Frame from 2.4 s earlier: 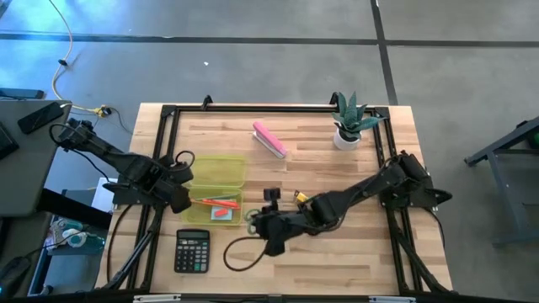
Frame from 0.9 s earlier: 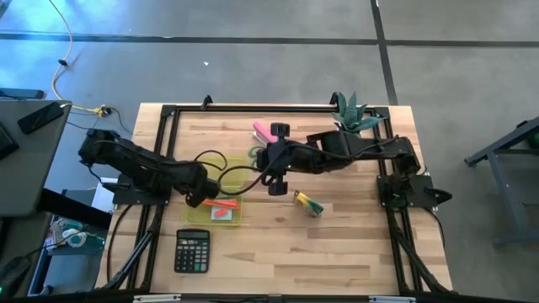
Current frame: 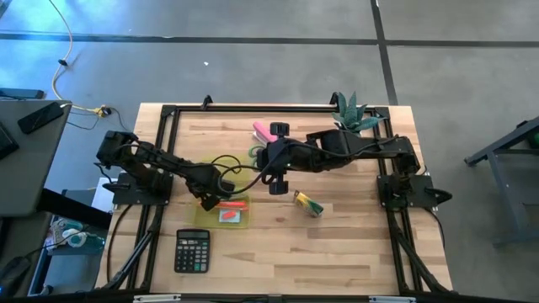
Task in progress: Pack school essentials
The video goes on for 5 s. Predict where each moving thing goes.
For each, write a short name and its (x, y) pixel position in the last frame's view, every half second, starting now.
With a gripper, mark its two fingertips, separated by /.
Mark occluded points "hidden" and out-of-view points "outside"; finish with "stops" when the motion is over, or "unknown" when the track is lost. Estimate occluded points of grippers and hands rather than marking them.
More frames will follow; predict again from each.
translucent green pencil box: (221, 193) (233, 198) (235, 199) (235, 199) (238, 199) (242, 200) (247, 201) stops
green-handled scissors: (269, 157) (269, 155) (271, 155) (271, 155) (271, 155) (271, 155) (271, 152) (271, 156) (271, 158) (269, 173) (269, 179)
robot's left gripper: (195, 188)/(195, 188) (213, 194)/(213, 194) (209, 188)/(209, 188) (196, 194)/(196, 194) (205, 200)/(205, 200) (217, 196)/(217, 196) (220, 200)/(220, 200) (220, 191)/(220, 191) (217, 185)/(217, 185) (223, 194)/(223, 194) (231, 194)/(231, 194)
robot's right gripper: (258, 159)/(259, 155) (259, 156)/(259, 152) (261, 157)/(262, 153) (262, 157)/(262, 153) (262, 157)/(262, 153) (262, 157)/(262, 153) (262, 153)/(263, 149) (261, 162)/(261, 158) (263, 164)/(263, 160) (262, 176)/(262, 172) (271, 187)/(271, 183)

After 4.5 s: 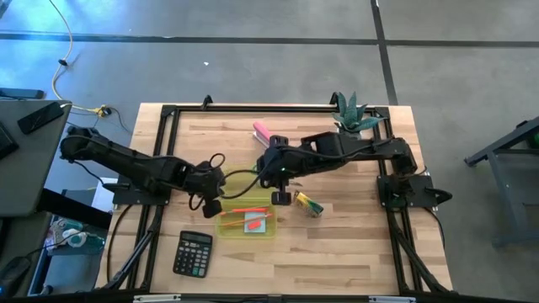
green-handled scissors: (269, 173) (269, 179) (270, 189) (260, 201) (249, 212) (248, 214) (247, 216) (245, 219) stops
robot's left gripper: (223, 194)/(223, 194) (231, 194)/(231, 194) (233, 194)/(233, 194) (231, 193)/(231, 193) (218, 178)/(218, 178) (212, 170)/(212, 170) (212, 169)/(212, 169) stops
robot's right gripper: (262, 176)/(262, 172) (271, 187)/(271, 183) (275, 197)/(275, 193) (263, 213)/(263, 210) (236, 214)/(236, 211) (232, 203)/(233, 200) (237, 206)/(238, 203) (238, 214)/(240, 206) (249, 198)/(251, 190) (263, 194)/(263, 185) (282, 189)/(282, 181)

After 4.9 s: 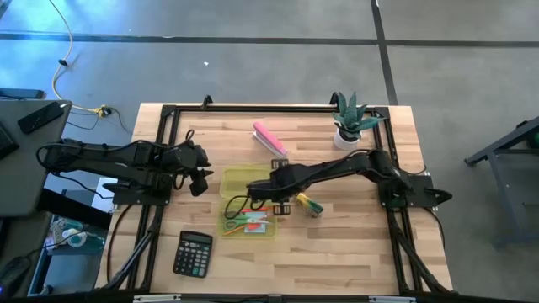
robot's left gripper: (211, 166)/(213, 172) (212, 163)/(214, 170) (219, 160)/(222, 166) stops
robot's right gripper: (277, 190)/(277, 182) (297, 184)/(300, 176) (313, 180)/(317, 174) (308, 184)/(314, 174) (305, 194)/(309, 180) (304, 205)/(309, 192) (307, 205)/(312, 193) (307, 208)/(313, 198) (309, 208)/(312, 202) (308, 210)/(310, 205) (305, 212)/(307, 208)

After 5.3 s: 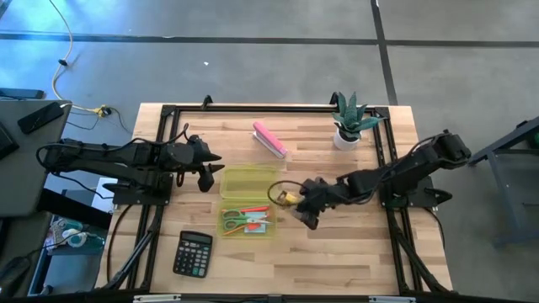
yellow crayon box: (294, 205) (269, 199) (257, 216) (256, 224) (256, 224) (257, 226) (259, 226) (259, 223) stops
robot's left gripper: (222, 159)/(224, 166) (222, 159)/(224, 166) (222, 159)/(224, 166) (222, 159)/(224, 166) (222, 159)/(224, 166) (222, 159)/(224, 166) (222, 159)/(224, 166) (221, 159)/(223, 166) (221, 182)/(222, 189) (219, 209)/(219, 217) (219, 232)/(217, 239)
robot's right gripper: (297, 209)/(299, 205) (275, 204)/(275, 200) (261, 218)/(260, 214) (258, 227)/(258, 223) (259, 227)/(259, 224) (260, 228)/(259, 224) (260, 227)/(259, 220) (258, 214)/(257, 208) (271, 192)/(271, 183) (286, 186)/(287, 177) (295, 176)/(297, 168)

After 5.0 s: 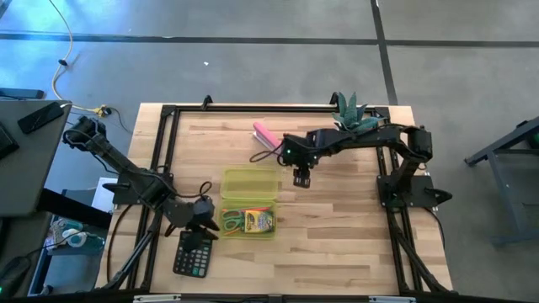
translucent green pencil box: (248, 201) (248, 201) (248, 201) (248, 201) (248, 201) (248, 201) (248, 201) (252, 203) (259, 206) (263, 208) (263, 208)
green-handled scissors: (244, 220) (244, 220) (244, 220) (244, 220) (244, 220) (244, 220) (244, 220) (248, 222) (254, 225) stops
yellow crayon box: (259, 221) (259, 221) (259, 221) (259, 221) (259, 221) (259, 221) (259, 221) (264, 223) (271, 226) (275, 227) (275, 227)
robot's left gripper: (219, 232)/(217, 239) (221, 236)/(219, 243) (221, 228)/(220, 237) (222, 245)/(221, 254) (217, 228)/(218, 236) (209, 195)/(211, 203) (215, 193)/(217, 200) (220, 196)/(222, 204) (232, 200)/(235, 207) (225, 198)/(226, 204) (221, 226)/(222, 228)
robot's right gripper: (295, 176)/(297, 168) (303, 176)/(304, 167) (293, 172)/(297, 165) (280, 168)/(284, 162) (276, 174)/(280, 168) (286, 170)/(290, 163) (295, 172)/(300, 165) (295, 172)/(300, 165) (296, 171)/(301, 164) (297, 171)/(301, 165) (289, 165)/(294, 159)

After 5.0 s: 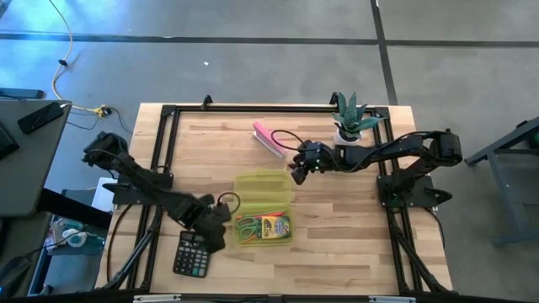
translucent green pencil box: (263, 208) (263, 208) (263, 208) (263, 208) (263, 208) (263, 212) (263, 216) (265, 219) (269, 218) (272, 217) (273, 217)
green-handled scissors: (258, 226) (258, 226) (258, 226) (258, 226) (258, 226) (259, 231) (261, 237) (262, 239) (264, 237) stops
yellow crayon box: (275, 227) (275, 227) (275, 227) (275, 227) (275, 227) (277, 231) (278, 235) (279, 238) stops
robot's left gripper: (221, 226)/(222, 228) (230, 243)/(230, 243) (232, 250)/(232, 250) (235, 247)/(235, 247) (236, 245)/(236, 245) (235, 245)/(235, 245) (236, 243)/(236, 243) (236, 241)/(236, 241) (236, 233)/(236, 233) (240, 226)/(240, 226) (240, 226)/(240, 226)
robot's right gripper: (289, 165)/(294, 159) (287, 169)/(291, 164) (286, 170)/(290, 166) (283, 170)/(287, 166) (281, 176)/(285, 172) (280, 176)/(283, 172) (280, 180)/(282, 175) (281, 180)/(283, 175) (285, 179)/(288, 173) (289, 182)/(291, 175) (294, 185)/(297, 178)

